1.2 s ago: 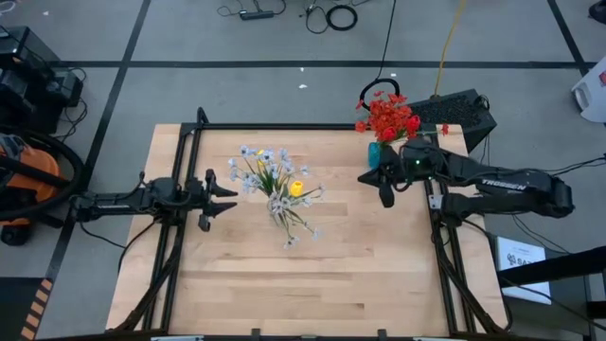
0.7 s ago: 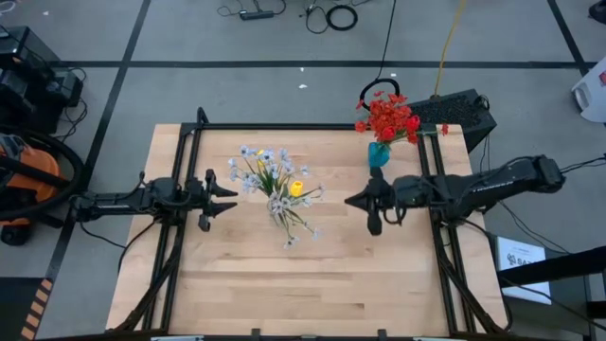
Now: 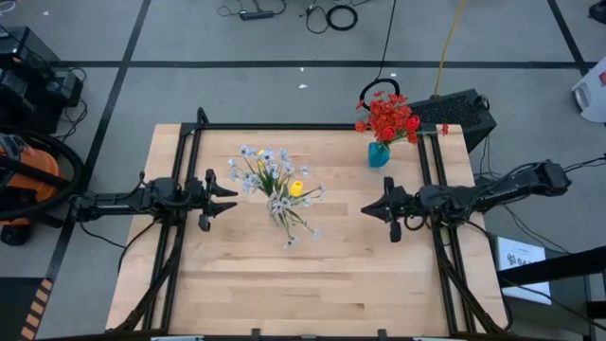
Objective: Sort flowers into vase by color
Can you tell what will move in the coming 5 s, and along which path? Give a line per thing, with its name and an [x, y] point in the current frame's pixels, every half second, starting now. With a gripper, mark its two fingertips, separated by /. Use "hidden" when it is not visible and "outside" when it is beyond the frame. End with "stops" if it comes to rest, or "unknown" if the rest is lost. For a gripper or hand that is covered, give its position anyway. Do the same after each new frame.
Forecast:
robot's right gripper: [360, 210]/[360, 210] [372, 209]/[372, 209] [377, 204]/[377, 204] stops

